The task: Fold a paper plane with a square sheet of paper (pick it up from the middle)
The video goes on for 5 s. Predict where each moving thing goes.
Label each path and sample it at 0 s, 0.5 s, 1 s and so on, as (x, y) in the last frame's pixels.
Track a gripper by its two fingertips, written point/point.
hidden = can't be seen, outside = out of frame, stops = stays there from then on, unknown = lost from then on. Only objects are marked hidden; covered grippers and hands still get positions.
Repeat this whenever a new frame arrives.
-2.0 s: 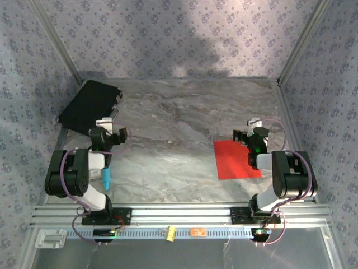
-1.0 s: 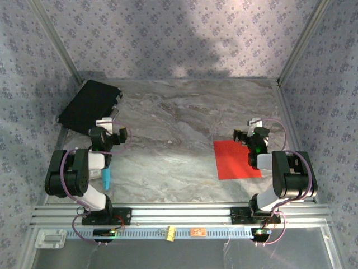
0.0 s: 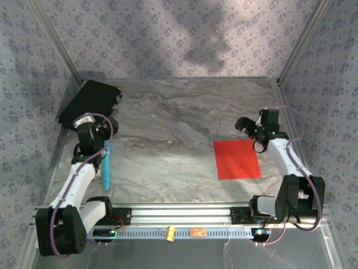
red square sheet of paper: (237, 159) (225, 156) (213, 152) (203, 149) (199, 150) (188, 149) (183, 149) stops
robot's left gripper: (96, 131)/(111, 120) (128, 140)/(143, 133) (122, 138)/(138, 131) (128, 130)/(143, 123) (145, 134)/(161, 129) (135, 130)/(152, 124) (131, 133)/(146, 126) (155, 145)/(172, 142) (169, 146)/(187, 144) (170, 148)/(188, 147) (172, 148)/(190, 147)
robot's right gripper: (239, 124)/(255, 133) (229, 146)/(243, 157) (220, 141)/(232, 153) (195, 136)/(207, 149) (197, 138)/(210, 147) (187, 140)/(199, 150) (180, 135)/(192, 146) (213, 134)/(226, 146) (217, 135)/(231, 146) (220, 135)/(234, 146) (221, 136)/(234, 147)

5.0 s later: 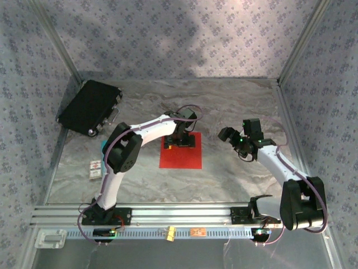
red square sheet of paper: (181, 150) (181, 150) (181, 150) (181, 150) (181, 150) (181, 150) (181, 150) (181, 150) (181, 150) (188, 149) (197, 141)
robot's left gripper: (172, 148)/(190, 147) (171, 148)/(189, 148) (170, 147)/(189, 147) (171, 148)/(190, 148) (171, 148)/(189, 149) (171, 149)/(189, 149) (171, 149)/(189, 149) (173, 149)/(188, 149) (176, 149)/(185, 149) (185, 146)/(192, 145) (195, 141)/(200, 138)

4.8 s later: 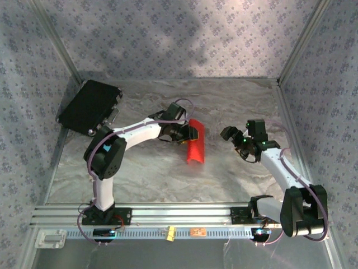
red square sheet of paper: (196, 142) (200, 140) (196, 144) (194, 149) (191, 149) (189, 150) stops
robot's left gripper: (190, 141)/(197, 139) (194, 139)/(199, 136) (191, 143)/(197, 140) (187, 148)/(194, 145) (181, 147)/(190, 145) (177, 149)/(186, 147) stops
robot's right gripper: (222, 135)/(235, 148) (222, 130)/(232, 142) (218, 129)/(228, 140) (212, 131)/(223, 141) (206, 132)/(219, 140) (206, 131)/(218, 140) (205, 133)/(217, 141) (204, 134)/(217, 142) (204, 135)/(216, 143) stops

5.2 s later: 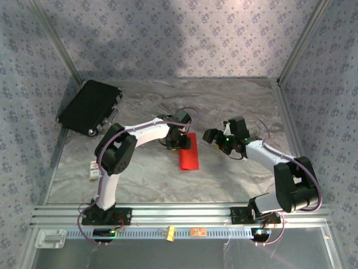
robot's left gripper: (176, 149)/(186, 149) (176, 149)/(185, 149) (176, 149)/(185, 149) (176, 149)/(185, 149) (176, 149)/(185, 149) (176, 149)/(185, 149) (176, 149)/(186, 149) (171, 140)/(182, 139) (188, 134)/(189, 133) (191, 144)/(191, 143) (188, 148)/(188, 148)
robot's right gripper: (204, 138)/(216, 146) (204, 138)/(216, 146) (203, 138)/(215, 146) (203, 141)/(212, 147) (198, 147)/(198, 148) (190, 147)/(191, 147) (192, 149)/(192, 149) (194, 148)/(195, 148) (197, 147)/(197, 147) stops

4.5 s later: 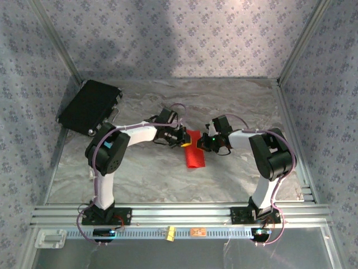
robot's left gripper: (191, 143)/(191, 143) (188, 148)/(188, 148) (186, 150)/(186, 150) (190, 152)/(190, 152) (186, 154)/(187, 154) (189, 154)/(189, 154) (186, 158)/(186, 158) (189, 156)/(189, 156) (188, 163)/(188, 163) stops

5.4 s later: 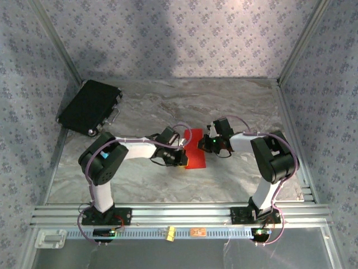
robot's left gripper: (187, 166)/(187, 166) (186, 168)/(186, 168) (185, 171)/(185, 171) (180, 159)/(180, 159) (188, 144)/(189, 144) (186, 147)/(187, 147) (186, 140)/(187, 139) (185, 142)/(186, 141) (188, 135)/(189, 135) (186, 137)/(187, 137) (188, 133)/(189, 133)

